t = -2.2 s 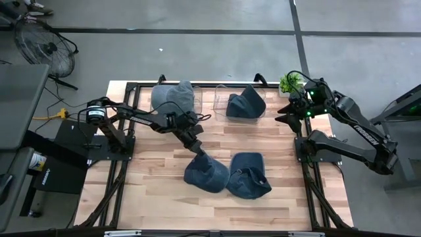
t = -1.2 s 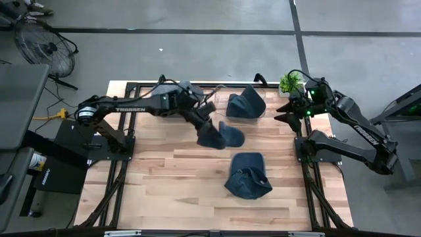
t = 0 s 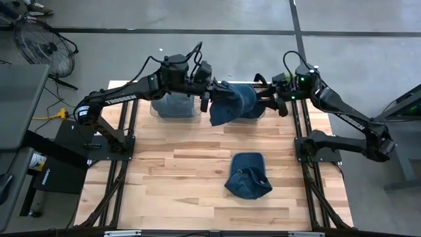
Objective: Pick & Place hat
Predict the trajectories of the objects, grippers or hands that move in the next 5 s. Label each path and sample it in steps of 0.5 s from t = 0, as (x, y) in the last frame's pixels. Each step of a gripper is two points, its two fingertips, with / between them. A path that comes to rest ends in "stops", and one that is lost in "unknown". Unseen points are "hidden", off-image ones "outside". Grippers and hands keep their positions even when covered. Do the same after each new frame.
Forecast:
blue denim cap: (232, 103) (231, 102) (235, 98) (235, 95) (238, 91) (243, 82) (247, 76) (244, 79) (239, 85) (237, 92) (236, 96)
robot's left gripper: (233, 91)/(233, 91) (233, 90)/(233, 90) (232, 87)/(232, 87) (231, 85)/(231, 87) (220, 72)/(224, 84) (200, 65)/(207, 75) (197, 63)/(203, 72) (194, 65)/(198, 72) (190, 62)/(194, 69) stops
robot's right gripper: (256, 102)/(255, 95) (254, 104)/(250, 98) (254, 103)/(252, 100) (252, 101)/(252, 100) (253, 97)/(253, 97) (255, 91)/(255, 91) (257, 82)/(257, 82) (252, 80)/(252, 80) (246, 86)/(246, 85) (241, 90)/(241, 90) (240, 93)/(240, 93)

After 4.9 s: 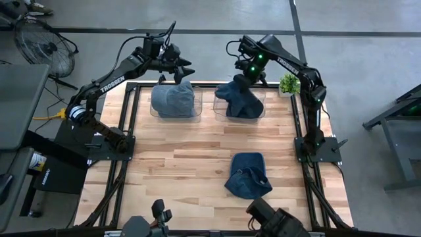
blue denim cap: (237, 96) (235, 95) (239, 101) (249, 99) stops
dark navy cap: (246, 103) (246, 103) (246, 103) (255, 99) stops
clear plastic bin: (239, 103) (239, 103) (239, 103) (249, 101) stops
robot's left gripper: (191, 64)/(195, 71) (191, 65)/(195, 71) (191, 65)/(195, 72) (191, 65)/(195, 72) (191, 66)/(194, 73) (191, 68)/(194, 74) (197, 83)/(199, 90) (210, 118)/(213, 125) (217, 152)/(224, 155) (227, 163)/(235, 165) (228, 169)/(236, 170)
robot's right gripper: (241, 93)/(241, 93) (239, 92)/(239, 92) (243, 99)/(244, 99) (251, 97)/(253, 96) (250, 94)/(256, 91) (258, 84)/(264, 81) (265, 87)/(271, 82) (264, 107)/(269, 101) (276, 131)/(280, 126) stops

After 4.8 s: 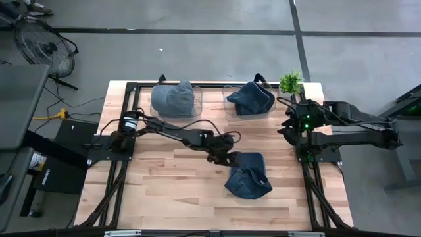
blue denim cap with buckle: (248, 176) (249, 176) (249, 175) (250, 175) (250, 167) (248, 140) (245, 128) (240, 124) (235, 121) (233, 118) (232, 108)
robot's left gripper: (229, 166)/(238, 168) (229, 171)/(238, 171) (232, 170)/(238, 171) (236, 167)/(236, 168) (238, 164)/(238, 164) (234, 140)/(234, 140) (228, 129)/(228, 129) (227, 125)/(227, 125) (226, 122)/(226, 122) (227, 118)/(227, 118) (228, 120)/(229, 122)
robot's right gripper: (277, 132)/(280, 126) (277, 132)/(281, 125) (277, 131)/(281, 125) (277, 132)/(281, 125) (276, 138)/(278, 132) (268, 130)/(271, 127) (257, 117)/(258, 120) (249, 119)/(252, 122) (249, 116)/(253, 121) (248, 112)/(251, 116) (248, 112)/(248, 112)

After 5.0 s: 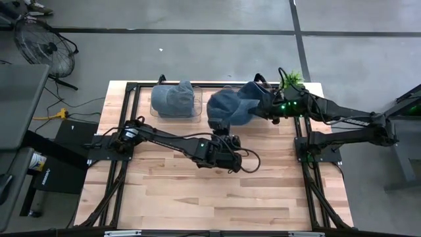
blue denim cap with buckle: (232, 108) (235, 111) (237, 97) (247, 84) (257, 71) (263, 63) (254, 77) (246, 89) (245, 97) (245, 94) (244, 89)
robot's left gripper: (228, 120)/(229, 122) (233, 132)/(234, 137) (233, 131)/(235, 138) (234, 122)/(237, 129) (247, 103)/(249, 109) (249, 75)/(251, 80) (249, 62)/(249, 66) (235, 43)/(236, 48) (215, 41)/(218, 47) (217, 45)/(218, 51) (218, 48)/(219, 54)
robot's right gripper: (248, 112)/(248, 112) (250, 115)/(250, 115) (255, 104)/(255, 104) (269, 89)/(269, 89) (277, 79)/(277, 79) (284, 70)/(284, 70) (271, 82)/(271, 82) (257, 88)/(257, 88) (258, 102)/(258, 102) (252, 93)/(252, 93) (250, 86)/(250, 86)

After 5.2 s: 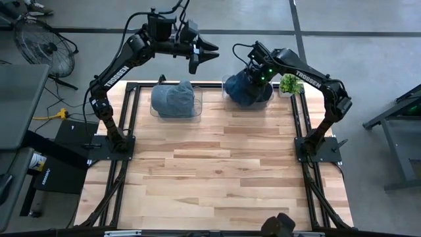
robot's left gripper: (218, 48)/(218, 54) (217, 50)/(218, 56) (217, 50)/(218, 56) (217, 48)/(218, 54) (221, 45)/(222, 51) (240, 64)/(241, 70) (195, 74)/(197, 79) (168, 94)/(170, 97) (161, 102)/(163, 105) (163, 105)/(164, 108) (163, 108)/(163, 110)
robot's right gripper: (250, 87)/(250, 87) (250, 90)/(250, 90) (247, 85)/(248, 85) (250, 92)/(250, 92) (250, 93)/(250, 93) (252, 94)/(252, 94) (252, 93)/(253, 92) (253, 89)/(256, 84) (256, 88)/(260, 81) (270, 87)/(274, 80) (256, 114)/(257, 109)

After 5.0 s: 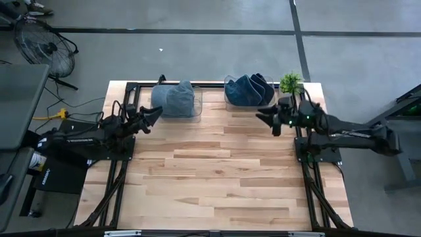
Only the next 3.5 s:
robot's left gripper: (163, 108)/(163, 110) (161, 112)/(162, 115) (156, 110)/(157, 113) (156, 111)/(157, 114) (156, 112)/(157, 116) (157, 111)/(159, 116) (159, 115)/(162, 120) (159, 115)/(162, 121)
robot's right gripper: (256, 114)/(257, 109) (259, 125)/(259, 121) (266, 126)/(267, 122) (268, 124)/(268, 120) (264, 133)/(264, 127) stops

